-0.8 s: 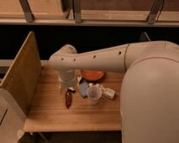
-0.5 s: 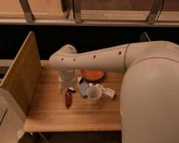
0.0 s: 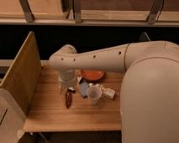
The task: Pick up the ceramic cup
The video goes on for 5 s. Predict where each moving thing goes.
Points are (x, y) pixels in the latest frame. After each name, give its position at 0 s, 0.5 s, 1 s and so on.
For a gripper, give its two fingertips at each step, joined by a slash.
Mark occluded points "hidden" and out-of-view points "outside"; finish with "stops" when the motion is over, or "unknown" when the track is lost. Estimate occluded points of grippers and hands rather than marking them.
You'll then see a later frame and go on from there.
robot's right gripper: (62, 95)/(79, 93) (62, 95)/(79, 93) (62, 95)/(79, 93) (62, 95)/(79, 93) (69, 84)/(86, 82) (73, 87)/(89, 87) (77, 91)/(92, 92) (77, 92)/(93, 94) (76, 95)/(92, 96) (83, 97)/(88, 97) (85, 93)/(86, 93)

